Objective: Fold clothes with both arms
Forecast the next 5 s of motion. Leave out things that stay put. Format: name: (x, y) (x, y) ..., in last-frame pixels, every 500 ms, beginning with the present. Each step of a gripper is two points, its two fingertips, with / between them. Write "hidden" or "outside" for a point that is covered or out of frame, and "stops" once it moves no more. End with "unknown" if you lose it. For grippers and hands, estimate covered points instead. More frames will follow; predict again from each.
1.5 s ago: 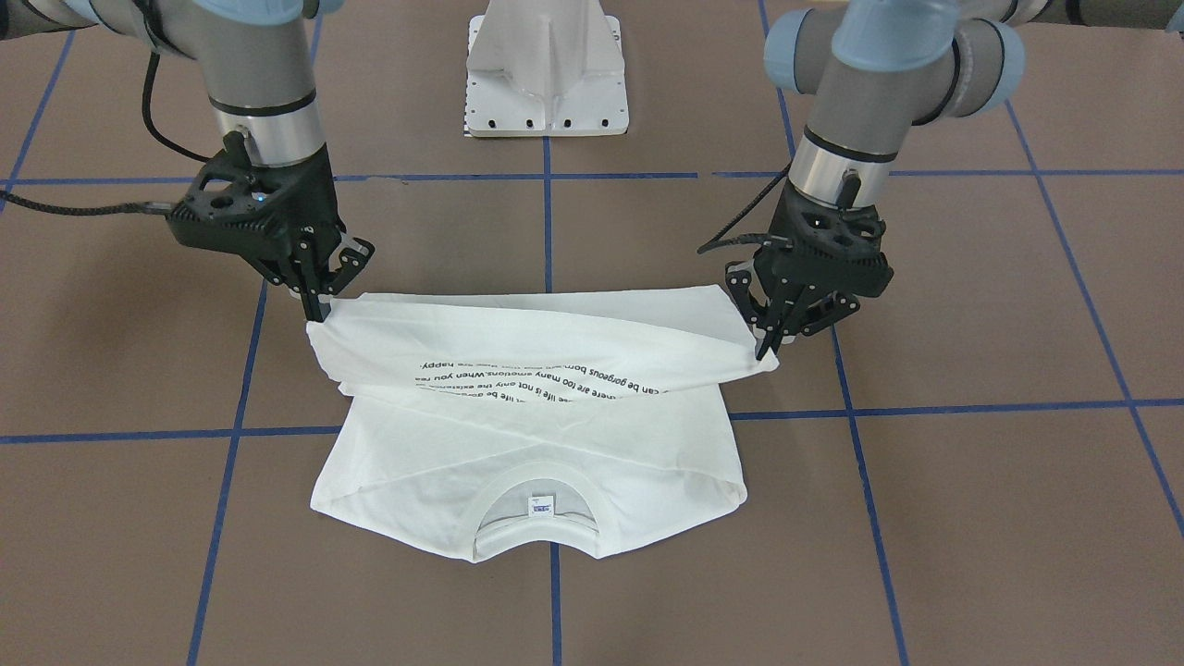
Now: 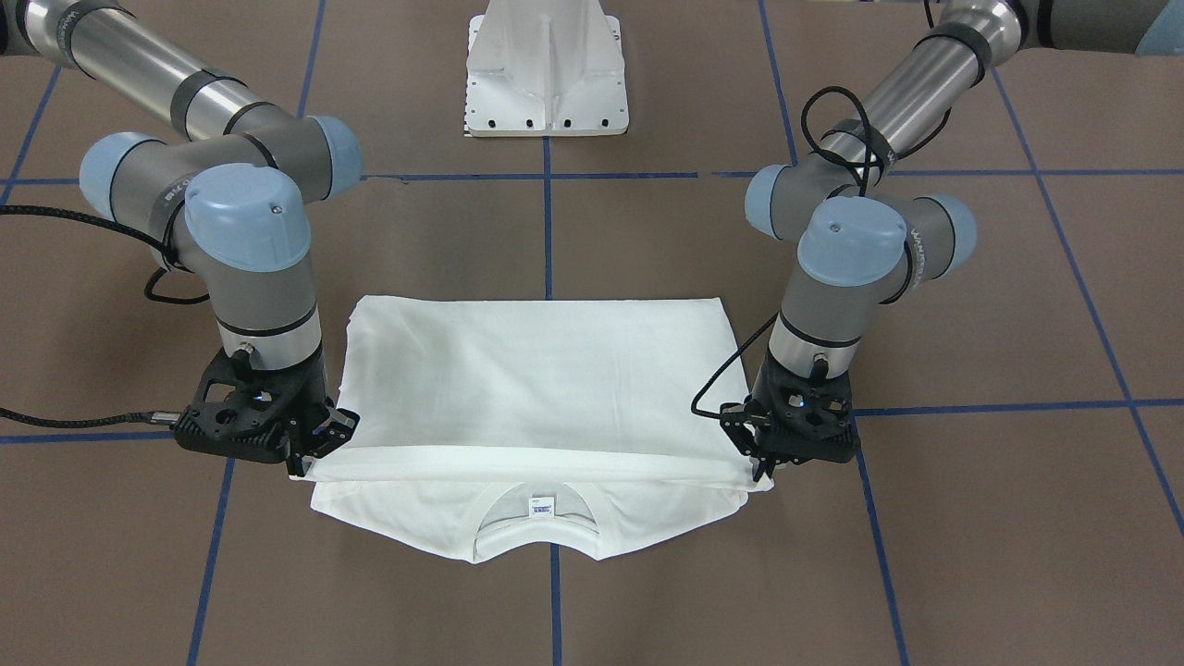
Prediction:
white T-shirt: (540, 424) (541, 424) (541, 424) (542, 424) (542, 424) (575, 426) (669, 435) (734, 444) (734, 458) (734, 471) (734, 472)
robot's left gripper: (761, 477)/(759, 477) (774, 471)/(733, 460) (778, 384)/(711, 361) (741, 317)/(684, 300) (717, 310)/(682, 300) (708, 308)/(706, 307) (839, 356)/(837, 355) (935, 495)/(932, 495) (940, 570)/(927, 566) (976, 563)/(898, 537) (982, 552)/(900, 524)
robot's right gripper: (301, 472)/(298, 472) (321, 477)/(271, 468) (345, 466)/(263, 454) (363, 454)/(282, 445) (371, 451)/(290, 443) (374, 449)/(293, 441) (387, 439)/(307, 432) (432, 413)/(356, 406) (496, 386)/(424, 381) (574, 363)/(513, 347) (584, 342)/(537, 321)

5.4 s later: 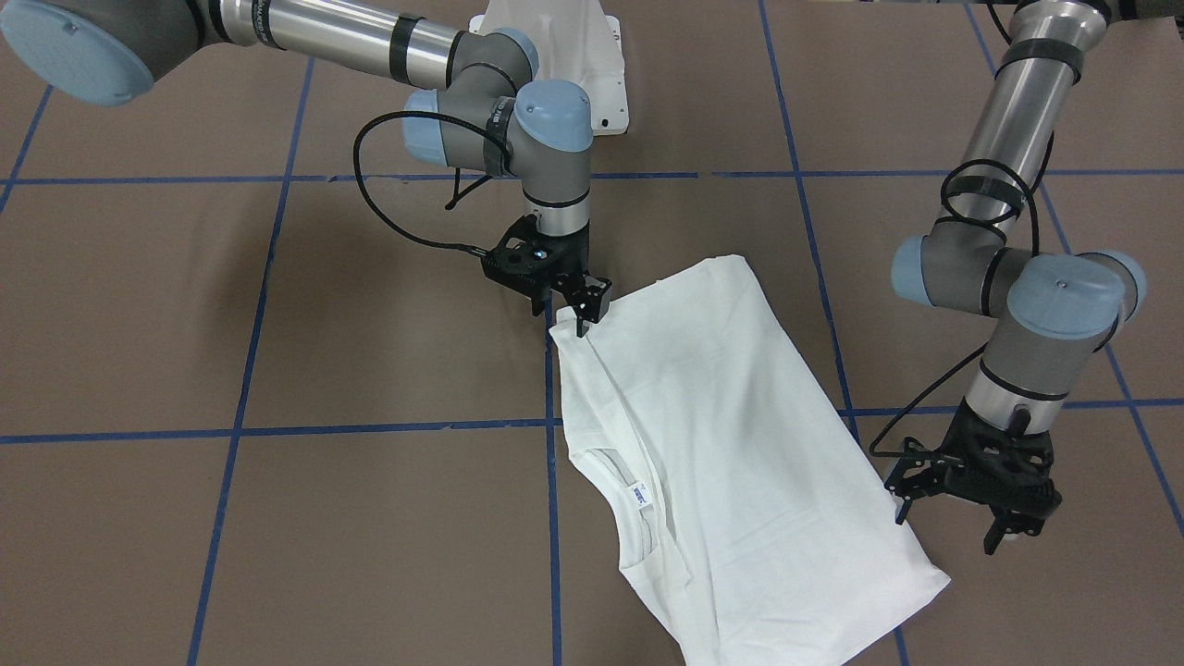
white T-shirt: (734, 472) (732, 471) (712, 469) (688, 462) (627, 419) (605, 395) stops
robot's left gripper: (984, 549)/(902, 521) (984, 548)/(902, 520) (986, 546)/(904, 519) (980, 545)/(898, 517) (966, 535)/(886, 505) (933, 495)/(858, 464) (852, 370)/(790, 340) (754, 230)/(703, 204) (709, 203)/(668, 192) (684, 193)/(647, 185) (675, 195)/(640, 188)
robot's right gripper: (582, 336)/(540, 316) (588, 336)/(551, 319) (573, 333)/(570, 332) (511, 338)/(508, 336) (466, 261)/(463, 260) (512, 208)/(509, 207) stops

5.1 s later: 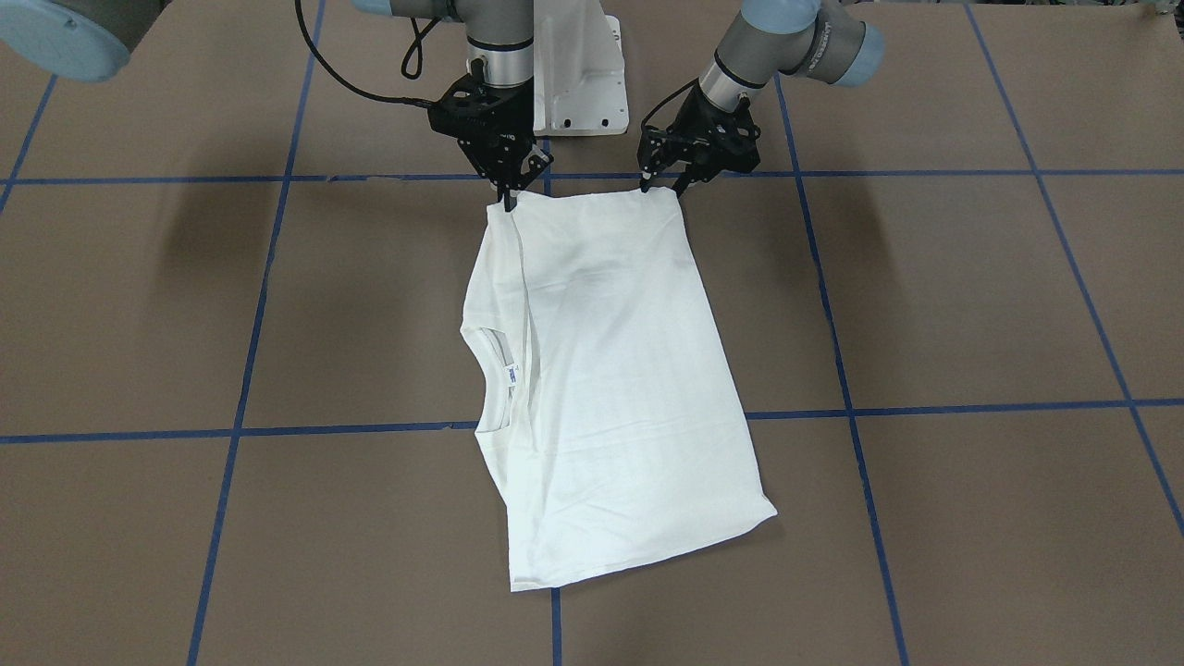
white T-shirt: (605, 388) (595, 354) (585, 319) (577, 293) (576, 291) (585, 327) (596, 353) (596, 360) stops
robot's left gripper: (673, 196)/(642, 190) (658, 197)/(656, 196) (651, 160)/(650, 160) (650, 85)/(649, 85) (655, 138)/(653, 138) (696, 256)/(695, 256) (724, 334)/(722, 334) (726, 362)/(724, 362) (738, 362)/(710, 358) (771, 362)/(700, 346) (772, 362)/(701, 345)
robot's right gripper: (509, 212)/(507, 211) (509, 212)/(506, 211) (492, 190)/(489, 189) (456, 112)/(453, 111) (460, 161)/(456, 160) (465, 243)/(462, 241) (517, 356)/(513, 355) (525, 410)/(522, 408) (553, 432)/(531, 425) (587, 424)/(518, 405) (565, 430)/(499, 411)

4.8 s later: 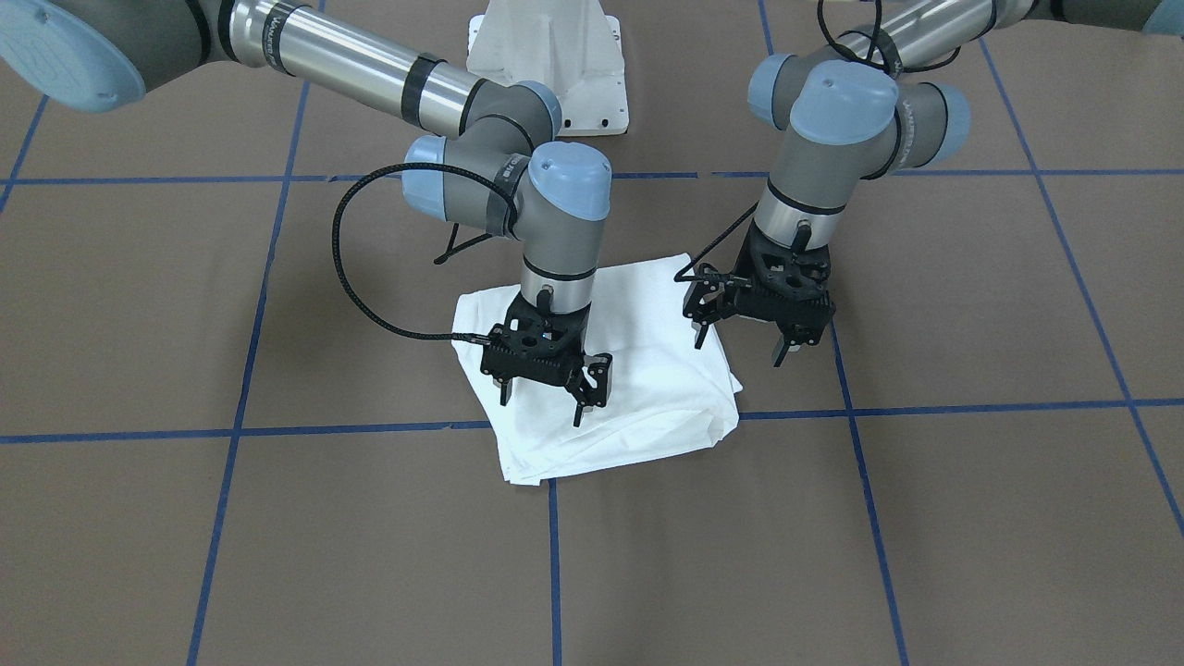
robot's left gripper: (772, 362)/(701, 345) (772, 362)/(701, 345) (775, 365)/(704, 350) (767, 388)/(699, 377) (745, 403)/(678, 395) (819, 473)/(747, 472) (865, 488)/(786, 481) (980, 421)/(887, 396) outside/(1164, 304) outside outside
robot's right gripper: (575, 426)/(508, 406) (540, 446)/(474, 427) (459, 504)/(388, 480) (441, 511)/(361, 492) (436, 500)/(356, 483) (435, 498)/(355, 481) (424, 466)/(342, 458) (285, 421)/(191, 426) outside outside outside

